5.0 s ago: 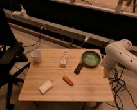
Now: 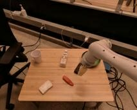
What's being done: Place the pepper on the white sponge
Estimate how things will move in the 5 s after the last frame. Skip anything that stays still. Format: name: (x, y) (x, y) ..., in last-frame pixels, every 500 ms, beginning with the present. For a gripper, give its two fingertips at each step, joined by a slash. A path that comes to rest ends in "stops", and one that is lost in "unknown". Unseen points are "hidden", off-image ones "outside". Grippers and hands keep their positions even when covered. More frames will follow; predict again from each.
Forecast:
robot's right gripper: (79, 73)/(80, 62) (80, 72)/(81, 64) (73, 73)/(75, 65) (75, 74)/(76, 66) (72, 75)/(73, 67) (72, 79)/(73, 71) (72, 78)/(73, 70) (69, 79)/(69, 71) (72, 81)/(72, 73) (68, 83)/(68, 75) (69, 83)/(68, 75)

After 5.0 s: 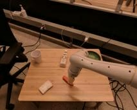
robot's right gripper: (69, 83)/(68, 75) (69, 84)/(68, 76) (66, 84)/(66, 75) (69, 84)/(68, 75) (65, 84)/(65, 76) (64, 86)/(63, 78) (64, 86)/(62, 77) (64, 89)/(62, 79) (66, 87)/(66, 73) (68, 84)/(69, 71) (68, 84)/(69, 71)

